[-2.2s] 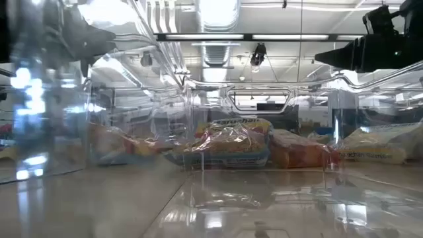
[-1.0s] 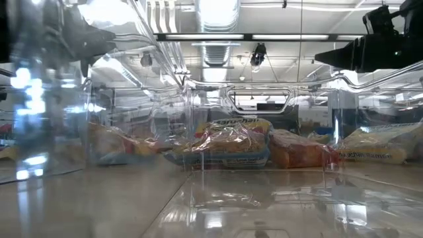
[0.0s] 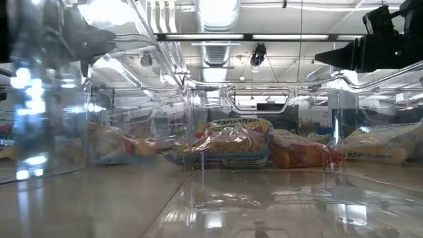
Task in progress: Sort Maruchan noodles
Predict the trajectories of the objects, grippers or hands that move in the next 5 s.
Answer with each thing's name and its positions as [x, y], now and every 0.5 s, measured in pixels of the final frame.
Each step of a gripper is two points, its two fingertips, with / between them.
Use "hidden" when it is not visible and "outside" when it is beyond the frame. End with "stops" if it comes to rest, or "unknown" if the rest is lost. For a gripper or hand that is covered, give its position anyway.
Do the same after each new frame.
left gripper: [116, 36]/[116, 45] [116, 36]/[116, 45] [116, 36]/[116, 45] [116, 36]/[116, 45] [116, 36]/[116, 45] [116, 35]/[116, 45] [115, 36]/[115, 48] [110, 23]/[112, 37] [117, 17]/[129, 35] [149, 43]/[149, 59] [183, 75]/[165, 86]
right gripper: [315, 56]/[315, 59] [315, 56]/[315, 59] [315, 48]/[315, 58] [316, 44]/[313, 60] [318, 35]/[315, 56] [318, 42]/[317, 61] [318, 45]/[318, 62] [321, 28]/[321, 45] [316, 31]/[316, 51] [301, 56]/[307, 73] [286, 81]/[298, 95]

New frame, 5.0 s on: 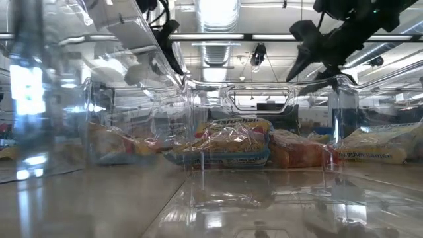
left gripper: [183, 75]/[165, 86] [193, 93]/[175, 102] [213, 102]/[202, 113] [210, 109]/[194, 120] [207, 117]/[186, 127] [204, 124]/[178, 134] [203, 126]/[180, 136] [202, 126]/[180, 136] [204, 119]/[182, 129] [207, 101]/[185, 113] [210, 84]/[187, 97]
right gripper: [286, 81]/[298, 95] [270, 100]/[291, 111] [258, 110]/[281, 120] [252, 110]/[272, 119] [246, 109]/[263, 117] [239, 109]/[254, 116] [235, 112]/[244, 116] [235, 112]/[241, 115] [244, 104]/[249, 108] [264, 87]/[271, 93] [284, 69]/[293, 77]

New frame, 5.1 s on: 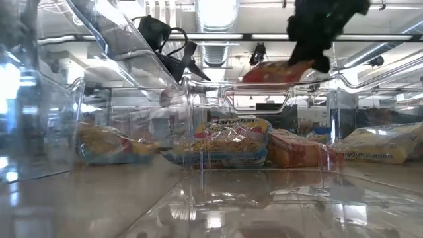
red ramen packet: [273, 75] [342, 48] [382, 19] [392, 36] [405, 52] [405, 69] [414, 96] [414, 103] [414, 105] [414, 106] [415, 110]
left gripper: [211, 81]/[188, 94] [211, 81]/[189, 95] [210, 83]/[190, 96] [208, 83]/[195, 98] [207, 85]/[200, 100] [207, 87]/[202, 101] [207, 87]/[202, 101] [207, 87]/[202, 101] [207, 87]/[202, 101] [208, 85]/[204, 99] [217, 82]/[210, 95]
right gripper: [288, 65]/[297, 74] [354, 32]/[357, 48] [373, 10]/[377, 36] [381, 25]/[386, 49] [390, 38]/[397, 61] [406, 46]/[413, 69] outside outside outside outside [399, 24]/[416, 28]

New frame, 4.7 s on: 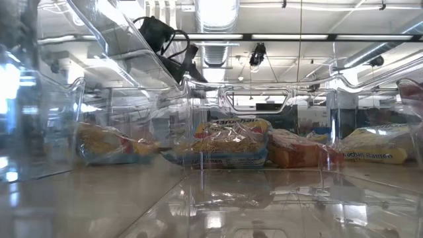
red ramen packet: [301, 150] [301, 150] [301, 150] [301, 150] [301, 150] [301, 151] [296, 151] [283, 149] [278, 146] [278, 145] [280, 141]
blue and yellow ramen packet: [219, 149] [219, 149] [219, 149] [219, 149] [219, 149] [219, 149] [215, 150] [203, 150] [196, 151] stops
yellow ramen packet: [235, 134] [235, 134] [235, 134] [235, 134] [235, 134] [235, 134] [230, 135] [221, 138] hidden hidden hidden
left gripper: [209, 84]/[205, 98] [221, 78]/[212, 92] [231, 75]/[215, 92] [240, 86]/[215, 103] [250, 96]/[215, 114] [258, 104]/[214, 121] [257, 116]/[210, 128] [247, 133]/[202, 134] [244, 134]/[197, 136] [244, 135]/[197, 136] [247, 128]/[196, 132]
right gripper: outside [376, 33]/[390, 40] [335, 55]/[345, 67] [320, 79]/[331, 90] [306, 102]/[317, 114] [299, 124]/[311, 131] [292, 136]/[307, 141] [283, 133]/[304, 141] [277, 129]/[300, 138] [277, 127]/[299, 136] [282, 121]/[302, 131]

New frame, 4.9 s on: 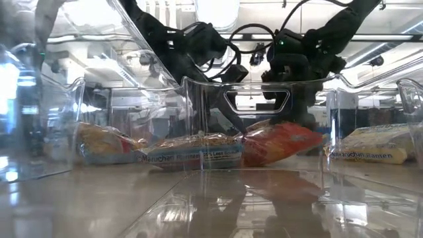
red ramen packet: [279, 143] [283, 129] [317, 153] [323, 154] [320, 154] [308, 153] [295, 152] [284, 150] [278, 149] [272, 147] [270, 147]
left gripper: [246, 134]/[198, 136] [250, 104]/[188, 118] [249, 83]/[242, 99] [254, 97]/[232, 112] [266, 104]/[232, 121] [268, 107]/[231, 126] [270, 110]/[229, 131] [271, 115]/[226, 136] [264, 125]/[215, 137] [258, 135]/[206, 138] [254, 138]/[204, 139]
right gripper: [280, 126]/[301, 134] [291, 104]/[309, 116] [297, 108]/[313, 112] [314, 126]/[333, 131] [323, 124]/[341, 139] [310, 129]/[328, 139] [298, 135]/[315, 138] [289, 138]/[305, 138] [296, 135]/[309, 136] [299, 133]/[312, 135] [292, 132]/[308, 138]

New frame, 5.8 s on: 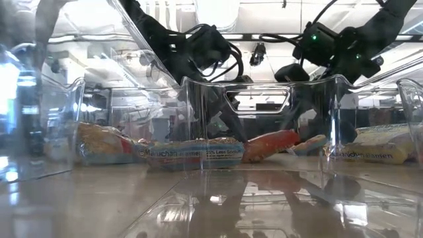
red ramen packet: [268, 146] [268, 146] [268, 146] [269, 144] [276, 128] [312, 76] [374, 15] [414, 28] [414, 48] [415, 67] [415, 79]
left gripper: [247, 143]/[200, 140] [247, 143]/[200, 140] [247, 143]/[200, 140] [246, 143]/[200, 140] [245, 131]/[215, 135] [247, 114]/[238, 127] [246, 114]/[239, 128] [246, 115]/[238, 128] stops
right gripper: [281, 131]/[301, 144] [277, 130]/[297, 146] [266, 133]/[293, 148] [256, 134]/[287, 147] [266, 117]/[285, 131] [303, 66]/[315, 88] [364, 6]/[372, 34] [404, 14]/[410, 37] [402, 33]/[413, 56] [400, 53]/[416, 75] [399, 65]/[418, 86]

